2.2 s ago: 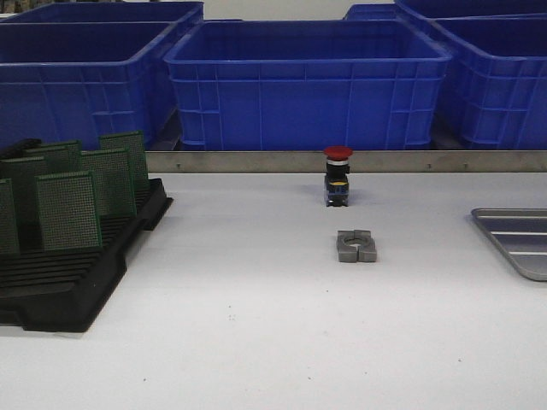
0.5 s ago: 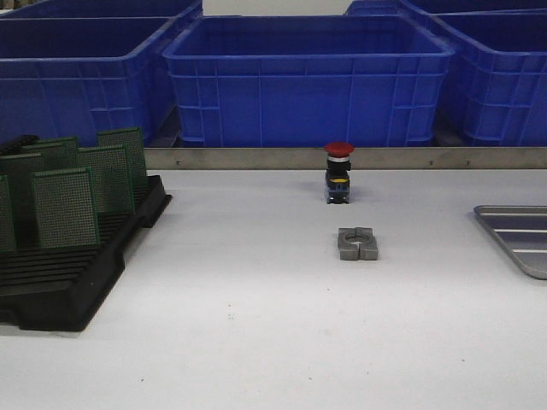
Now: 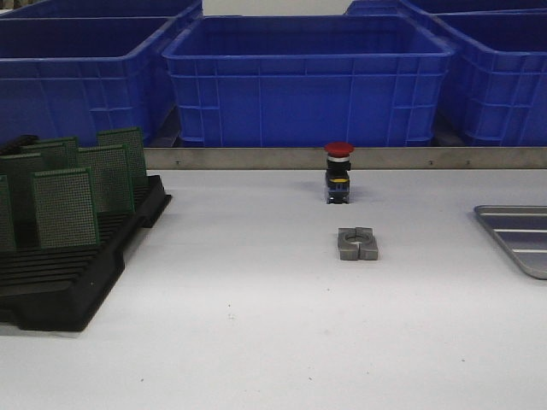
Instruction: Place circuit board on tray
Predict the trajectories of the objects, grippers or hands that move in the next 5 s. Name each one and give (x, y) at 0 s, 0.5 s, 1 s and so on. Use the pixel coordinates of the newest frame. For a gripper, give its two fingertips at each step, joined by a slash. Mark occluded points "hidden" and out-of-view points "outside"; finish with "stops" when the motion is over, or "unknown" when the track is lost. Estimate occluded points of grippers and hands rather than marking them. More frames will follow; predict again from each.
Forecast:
green perforated circuit board: (66, 209) (66, 209) (66, 209) (66, 209) (66, 209) (66, 209) (68, 203) (108, 135) (216, 85) (300, 79) (303, 79)
robot's left gripper: outside outside (4, 119)/outside (45, 145)/(25, 187) (66, 191)/(49, 232) (67, 202)/(59, 223) (59, 210)/(58, 213) (82, 137)/(82, 137) (207, 68)/(207, 69) (310, 74)/(310, 75) (310, 74)/(310, 75)

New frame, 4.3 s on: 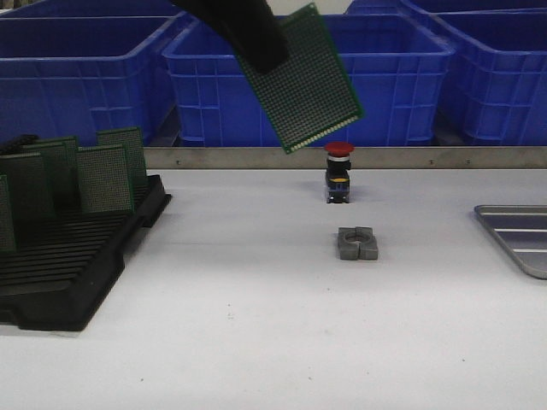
green perforated circuit board: (298, 79) (302, 79) (305, 79) (307, 79) (307, 79) (308, 79) (310, 78) (312, 77) (357, 86) (492, 143) (543, 203)
robot's left gripper: (302, 74)/(302, 74) (310, 74)/(310, 75) (310, 74)/(310, 75) (310, 74)/(310, 75) (310, 74)/(310, 75) (310, 74)/(310, 75) (310, 74)/(310, 75) (309, 71)/(311, 74) (305, 64)/(316, 84) stops
robot's right gripper: outside outside outside outside outside (377, 74)/(395, 72) (302, 112)/(318, 108) (304, 110)/(305, 110) (360, 99)/(361, 99) outside outside

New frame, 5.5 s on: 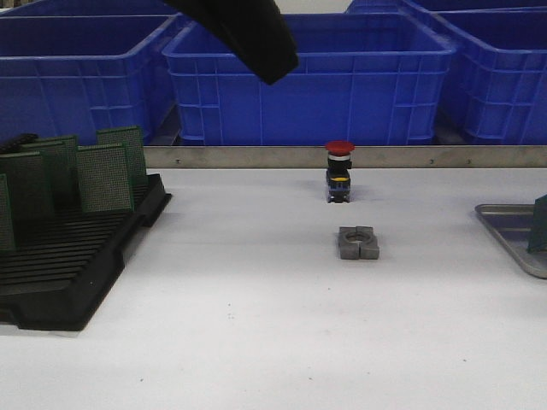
green perforated circuit board: (543, 225) (540, 237) stops
green perforated circuit board: (105, 179) (105, 179) (105, 179) (105, 179) (105, 179) (105, 179) (105, 179) (104, 179) (109, 156) (166, 105) (283, 59)
robot's left gripper: (305, 65)/(315, 85) (305, 65)/(315, 85) (305, 65)/(315, 85) (150, 68)/(143, 100) (61, 67)/(42, 101) (96, 130)/(78, 163) (116, 165)/(101, 198) (116, 173)/(109, 190) (113, 171)/(112, 173) (151, 78)/(151, 78) (292, 35)/(292, 35)
robot's right gripper: outside (545, 224)/outside stops

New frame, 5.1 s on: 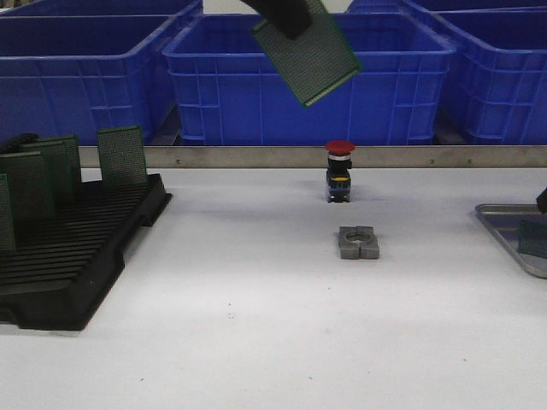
green perforated circuit board: (307, 50) (336, 79) (336, 79) (336, 79) (336, 79) (337, 79) (337, 82) (362, 84) (465, 98) (532, 152) (540, 187)
robot's left gripper: (323, 35)/(323, 35) (356, 68)/(356, 68) (356, 68)/(356, 68) (356, 68)/(356, 68) (356, 67)/(356, 68) (357, 67)/(357, 67) (357, 68)/(358, 70) (351, 60)/(365, 78) stops
robot's right gripper: (543, 223)/outside (481, 150)/(508, 187) (397, 83)/(408, 97) (377, 90)/(379, 86) (349, 95)/(350, 89) (328, 102)/(329, 99) (329, 104)/(330, 104) (338, 102)/(338, 102) (477, 110)/(478, 110) outside outside

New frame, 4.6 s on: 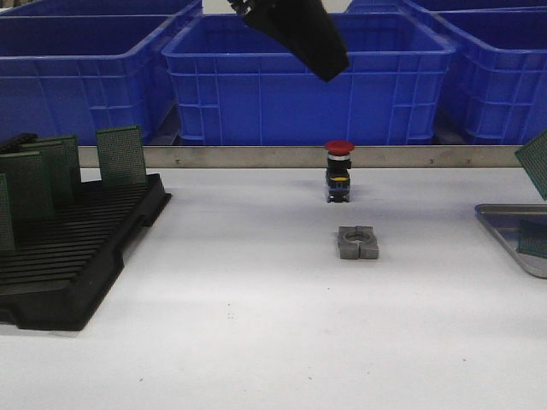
green perforated circuit board: (545, 162) (539, 193) (532, 224) (528, 243) stops
robot's left gripper: (351, 60)/(365, 78) (351, 60)/(365, 78) (351, 60)/(365, 78) (351, 60)/(365, 78) (351, 60)/(365, 78) (346, 37)/(366, 50) outside outside outside outside outside
robot's right gripper: outside outside outside (543, 208)/outside (540, 207)/outside (541, 188)/outside (523, 55)/outside outside outside stops

